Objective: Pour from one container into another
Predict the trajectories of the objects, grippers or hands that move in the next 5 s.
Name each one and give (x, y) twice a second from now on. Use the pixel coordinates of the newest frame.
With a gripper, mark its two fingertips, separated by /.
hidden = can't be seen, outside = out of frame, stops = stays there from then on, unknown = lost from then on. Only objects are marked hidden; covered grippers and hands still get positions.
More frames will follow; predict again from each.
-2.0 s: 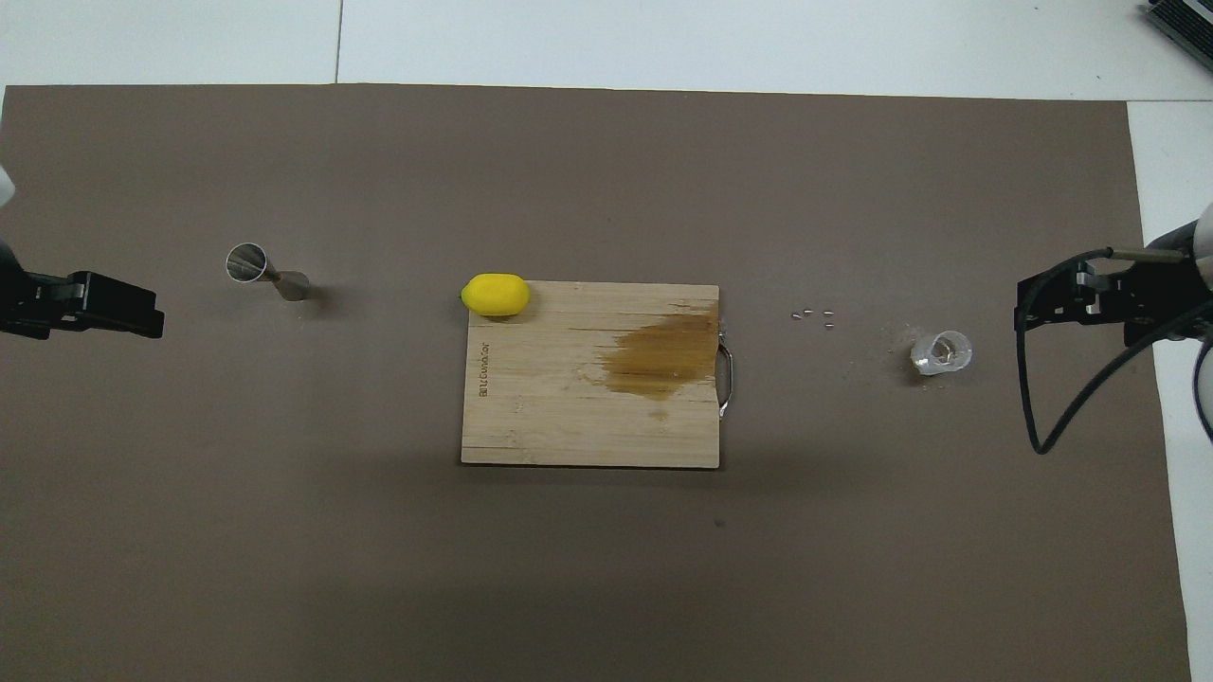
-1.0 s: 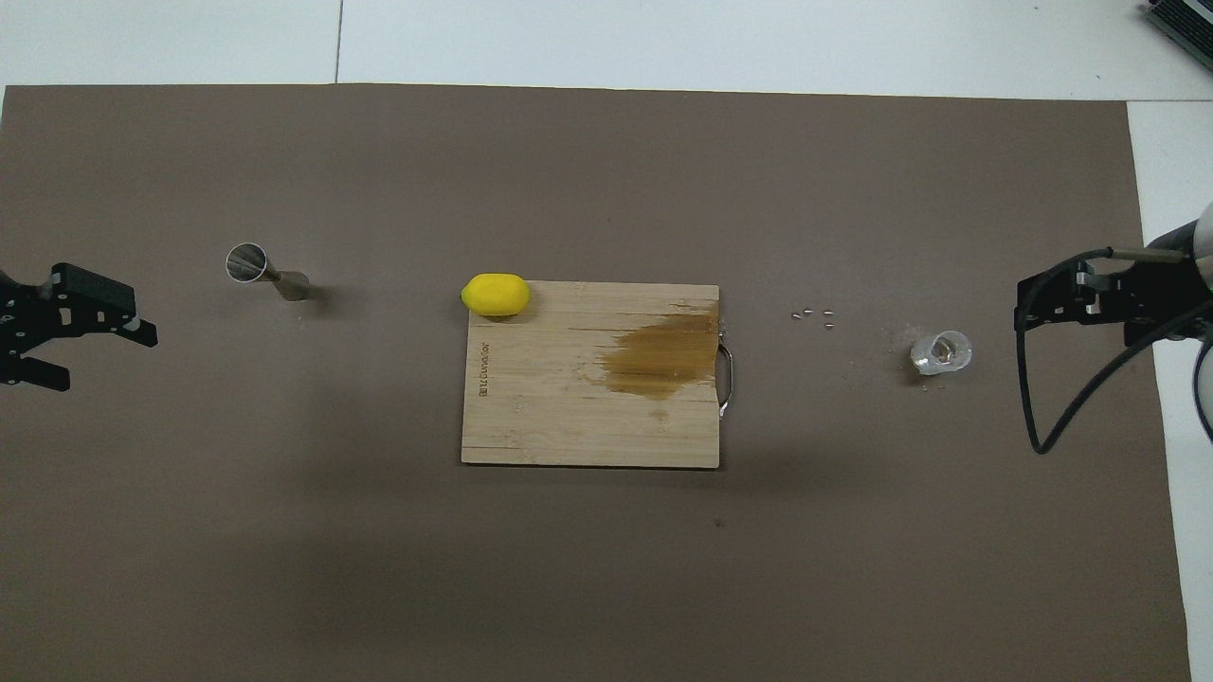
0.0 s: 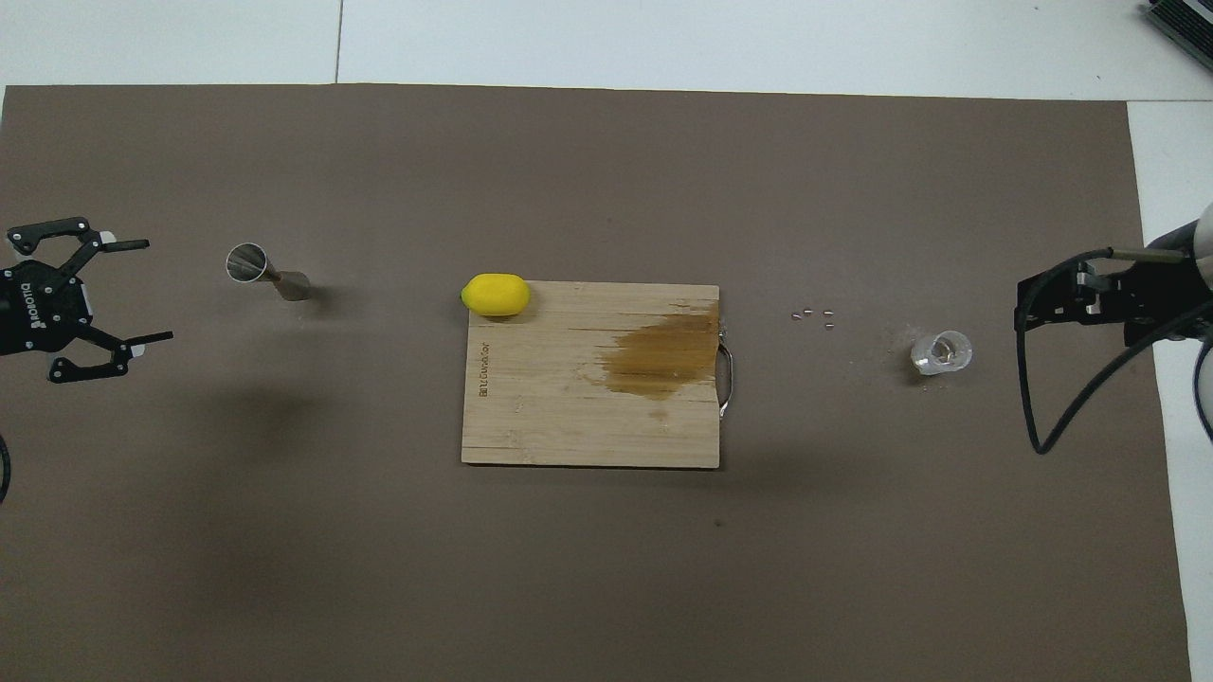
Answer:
metal jigger: (265, 271) (265, 271) (265, 271) (265, 271) (265, 271) (265, 271) (265, 271) (265, 271) (266, 270) (283, 260) (377, 227)
robot's left gripper: (140, 245)/(163, 329) (125, 264)/(167, 336) (129, 271)/(177, 332) (133, 271)/(180, 326) (128, 280)/(174, 331) (134, 275)/(181, 318) (189, 254)/(240, 294) (205, 247)/(258, 283) (224, 246)/(265, 274) (240, 235)/(269, 256) (371, 202)/(397, 233)

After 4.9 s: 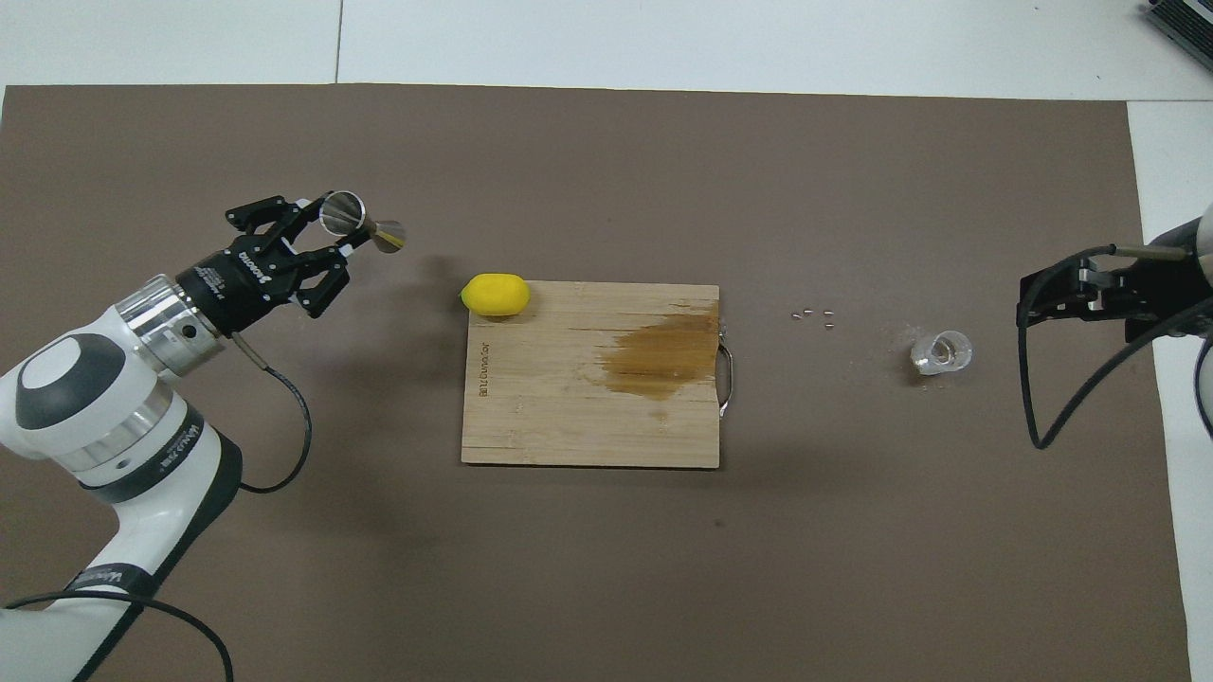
metal jigger: (360, 222) (489, 262) (630, 324) (665, 337) (662, 337) (668, 349) stops
robot's left gripper: (345, 197)/(371, 227) (546, 261)/(569, 294) (642, 317)/(664, 348) (655, 315)/(677, 347) (650, 313)/(675, 348) (653, 322)/(692, 383) (610, 275)/(658, 338) (438, 140)/(485, 220) (264, 78)/(284, 167) (253, 195)/(179, 236) (158, 319)/(56, 319)
robot's right gripper: (1128, 329)/(1025, 315) (1126, 330)/(1023, 315) (1128, 330)/(1025, 315) (1129, 334)/(1029, 305) (1072, 348)/(1016, 270) (1049, 368)/(1024, 285) (1026, 365)/(1004, 292) (993, 373)/(975, 309) (956, 381)/(943, 318) (936, 382)/(926, 334) (932, 375)/(925, 341)

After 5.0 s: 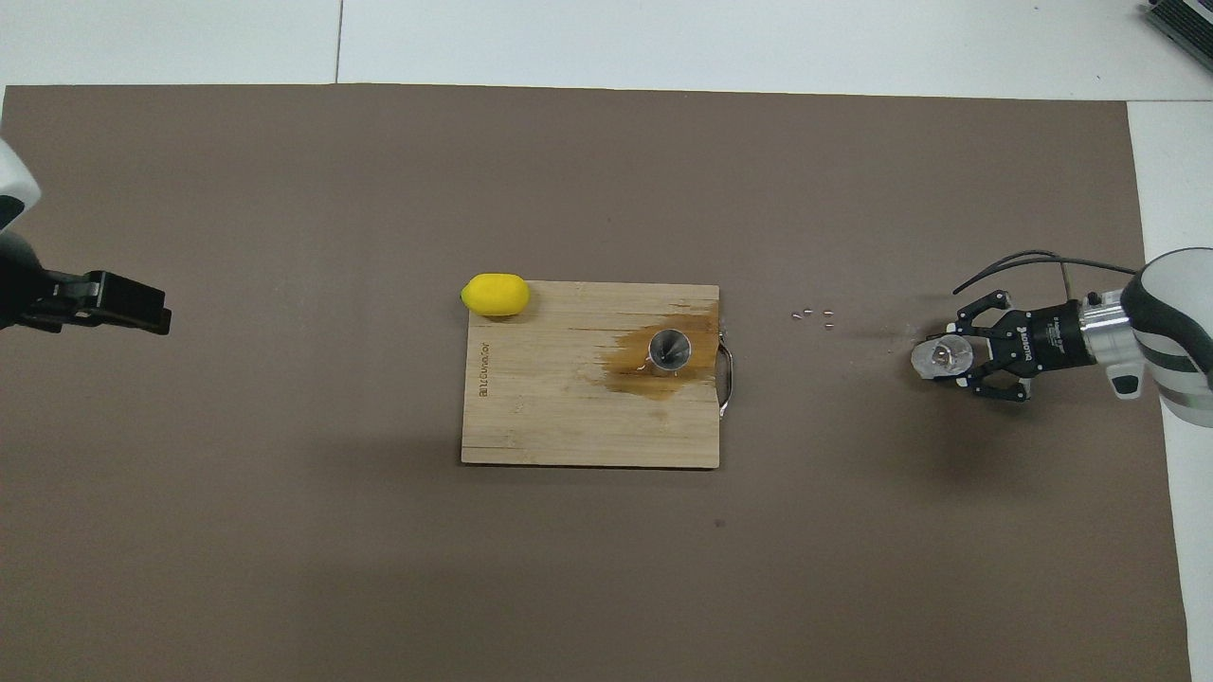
small clear glass: (944, 356) (906, 330) (840, 311) (776, 303) (725, 313) (711, 324) hidden hidden hidden (690, 330) (720, 315)
robot's left gripper: (156, 320)/(54, 320) (121, 338)/(13, 335) (123, 330)/(14, 325) (112, 321)/(2, 316) (117, 322)/(7, 317) (121, 330)/(12, 325) stops
robot's right gripper: (933, 375)/(926, 341) (916, 352)/(910, 316) (839, 335)/(834, 296) (770, 320)/(767, 280) (736, 334)/(729, 293) (727, 341)/(714, 302) (721, 341)/(702, 305) (721, 337)/(699, 302) (713, 339)/(693, 302) (716, 339)/(700, 301) (734, 333)/(724, 293)

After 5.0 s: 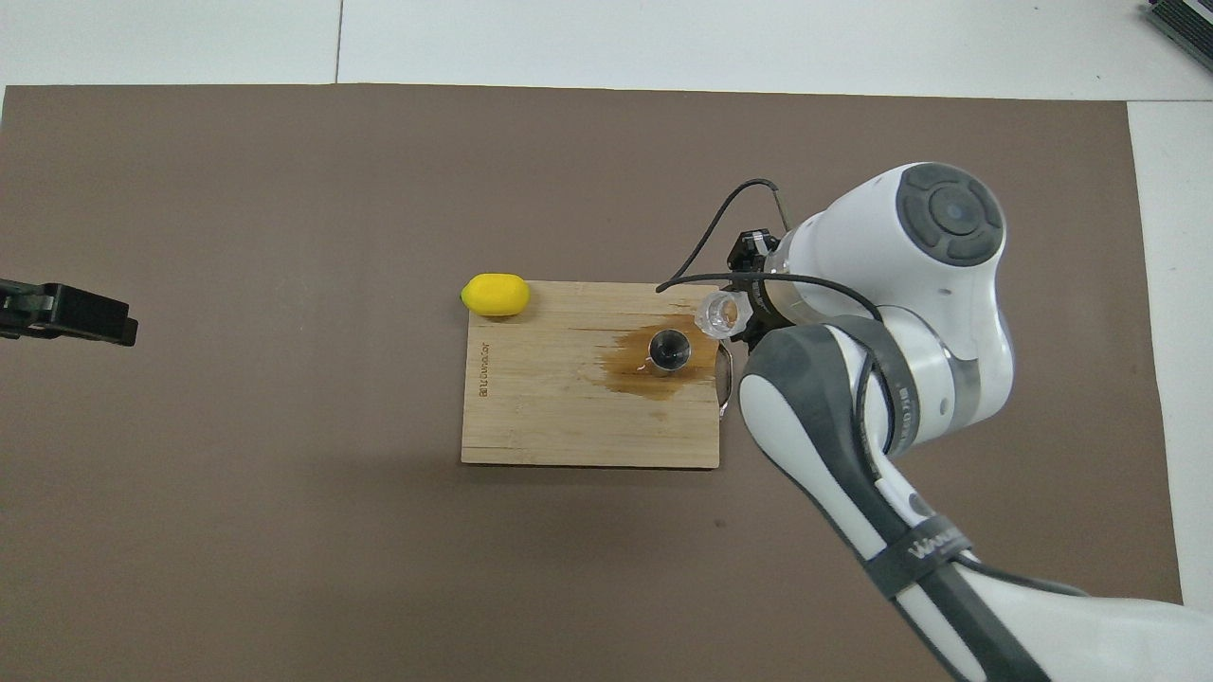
small clear glass: (720, 314) (823, 301) (896, 319) (916, 335) (913, 346) stops
robot's right gripper: (734, 333)/(725, 293) (822, 325)/(819, 287) (891, 338)/(888, 302) (910, 357)/(906, 322) (906, 372)/(902, 329) (972, 388)/(964, 323) (976, 364)/(936, 308) (976, 340)/(898, 317) (1102, 284)/(1003, 273) (1122, 284)/(1018, 274) (1128, 325)/(1024, 321)

